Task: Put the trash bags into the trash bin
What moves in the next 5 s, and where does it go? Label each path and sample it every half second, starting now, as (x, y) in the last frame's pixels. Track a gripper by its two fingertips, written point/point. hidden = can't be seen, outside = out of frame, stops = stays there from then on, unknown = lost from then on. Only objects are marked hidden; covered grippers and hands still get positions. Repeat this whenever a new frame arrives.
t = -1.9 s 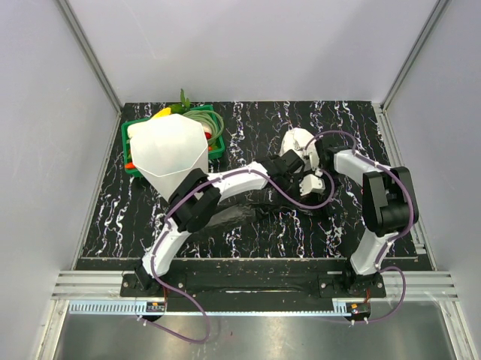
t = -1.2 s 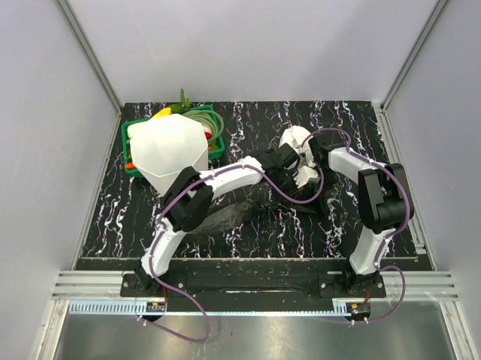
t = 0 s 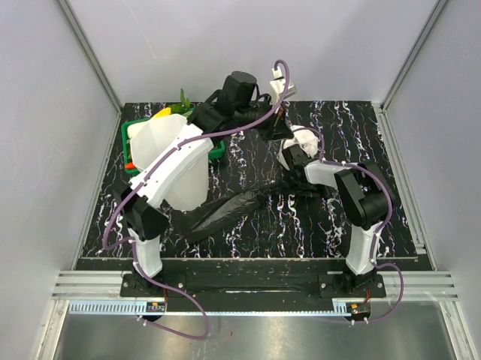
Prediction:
unrolled black trash bag: (233, 209) (240, 209) (243, 210) (251, 210) stops
black trash bag roll: (310, 188) (328, 193) (331, 192) (335, 195) (335, 196) (335, 197) stops
robot's left gripper: (293, 136)/(293, 136) (276, 163)/(283, 179) (298, 193)/(297, 215) (310, 189)/(306, 212) (318, 192)/(310, 214) (319, 196)/(309, 215) (314, 201)/(301, 217) (314, 200)/(300, 217) (313, 201)/(298, 218) (316, 198)/(301, 216) (312, 201)/(297, 215)
robot's right gripper: (325, 182)/(326, 181) (332, 188)/(333, 187) (331, 189)/(332, 188) (331, 189)/(332, 189) (330, 189)/(331, 189) (330, 190)/(331, 189) (329, 190)/(330, 189) (327, 192)/(328, 191) stops

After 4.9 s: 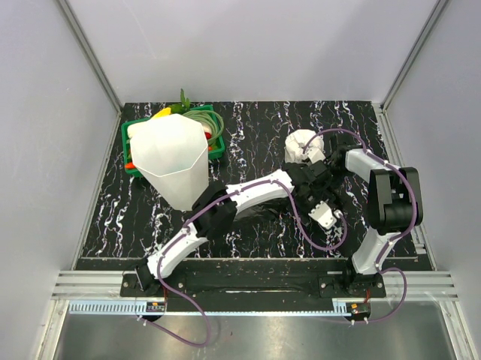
unrolled black trash bag: (252, 211) (252, 211) (252, 211) (252, 211) (252, 212) (252, 213) (251, 214) (251, 215) (250, 215) (245, 210) (241, 208)
robot's left gripper: (314, 199)/(299, 215) (302, 204)/(286, 219) (311, 193)/(302, 214) (311, 194)/(307, 212) (312, 199)/(306, 217) (310, 201)/(303, 220) (307, 213)/(301, 223) (304, 220)/(304, 220) (303, 210)/(303, 210) (304, 184)/(304, 184) (299, 182)/(299, 182)
robot's right gripper: (327, 194)/(328, 193) (328, 203)/(329, 202) (325, 204)/(326, 203) (326, 204)/(326, 203) (326, 204)/(327, 203) (326, 204)/(327, 203) (325, 204)/(326, 203) (324, 206)/(325, 206) (329, 205)/(330, 204) (344, 196)/(345, 195) (348, 194)/(349, 193)

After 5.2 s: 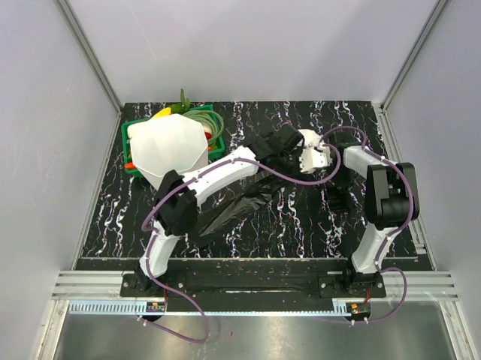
unrolled black trash bag: (239, 207) (237, 200) (237, 200) (241, 194) (251, 179) (259, 181) (266, 184) (274, 190) (284, 200) (291, 201) (297, 200)
black trash bag roll: (340, 197) (337, 188) stops
robot's left gripper: (291, 173)/(291, 173) (285, 153)/(285, 153) (285, 153)/(285, 153) (284, 140)/(284, 140) (287, 112)/(287, 112) (288, 114)/(288, 114) (273, 109)/(294, 126) (250, 158)/(261, 183) (264, 203)/(263, 228) (276, 213)/(269, 238) (281, 219)/(271, 242)
robot's right gripper: (344, 191)/(345, 190) (332, 183)/(345, 178) (328, 171)/(348, 165) (302, 167)/(316, 160) (282, 160)/(290, 159) (272, 156)/(275, 155) (280, 152)/(280, 152) (291, 164)/(291, 164) (302, 172)/(302, 172) (305, 173)/(305, 173) (307, 176)/(307, 176)

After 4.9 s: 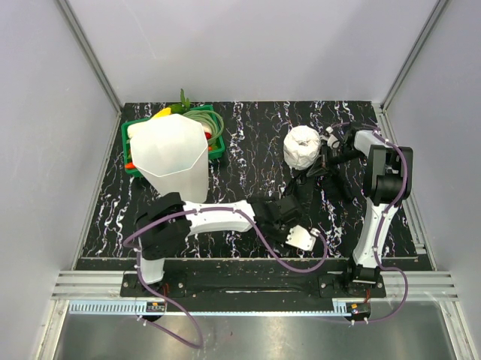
unrolled black trash bag: (296, 201) (299, 199) (299, 194) (297, 179) (296, 173) stops
robot's left gripper: (282, 217)/(273, 242) (277, 232)/(275, 235) (274, 228)/(274, 228) (264, 173)/(264, 173) (276, 171)/(276, 171) (279, 171)/(279, 171) (280, 172)/(280, 172) (280, 172)/(283, 174) (265, 167)/(271, 173) (267, 169)/(270, 174) (270, 164)/(272, 167)
robot's right gripper: (308, 176)/(308, 176) (308, 178)/(308, 178) (307, 175)/(311, 178) (314, 141)/(325, 142) (292, 163)/(298, 159) (284, 169)/(290, 164) (285, 165)/(285, 165) (289, 165)/(289, 165) stops

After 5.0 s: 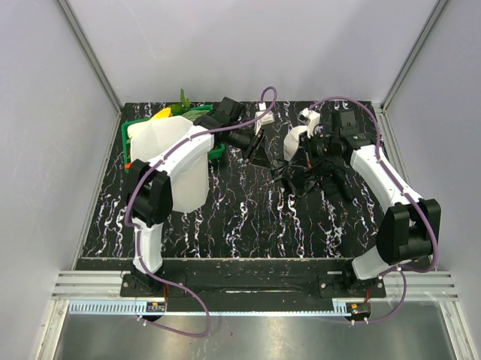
unrolled black trash bag: (298, 175) (298, 175) (299, 175) (300, 174) (302, 174) (302, 174) (302, 175) (301, 175) (301, 175) (301, 167) (299, 140)
robot's left gripper: (270, 164)/(272, 168) (270, 168)/(270, 169) (272, 167)/(272, 167) (274, 165)/(274, 165) (276, 162)/(276, 162) (277, 163)/(277, 163) (278, 163)/(278, 163) (277, 168)/(277, 168) (273, 166)/(273, 166) (263, 149)/(263, 149) (259, 115)/(259, 115)
robot's right gripper: (290, 163)/(290, 163) (291, 164)/(291, 164) (291, 164)/(291, 164) (288, 165)/(298, 159) (280, 165)/(288, 159) (279, 161)/(286, 156) (279, 164)/(281, 163) (282, 163)/(282, 163) (288, 162)/(288, 162) (301, 155)/(301, 155) (305, 130)/(306, 129)

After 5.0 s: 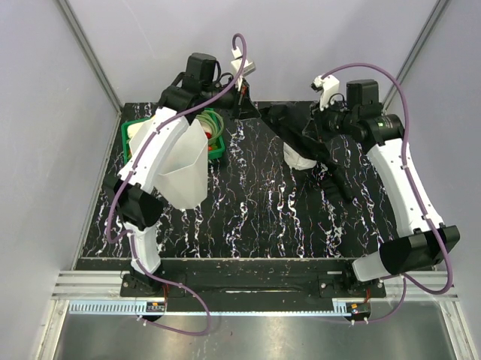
unrolled black trash bag: (299, 137) (297, 146) (299, 152) (301, 154) (302, 144) (283, 114) (280, 114) (289, 158) (284, 163) (277, 168) (250, 169)
robot's left gripper: (260, 115)/(260, 115) (268, 126)/(268, 126) (271, 130)/(271, 130) (266, 136)/(266, 136) (253, 125)/(253, 125) (238, 94)/(238, 94) (235, 98)/(236, 99) (267, 149)/(267, 149) (244, 146)/(244, 146) (235, 146)/(235, 146) (241, 151)/(241, 151)
robot's right gripper: (303, 133)/(305, 131) (271, 145)/(285, 132) (278, 136)/(280, 134) (289, 133)/(289, 133) (307, 125)/(307, 125) (326, 86)/(326, 86) (321, 99)/(321, 99) (300, 152)/(300, 152) (319, 167)/(319, 167) (329, 173)/(329, 173) (314, 178)/(322, 172)

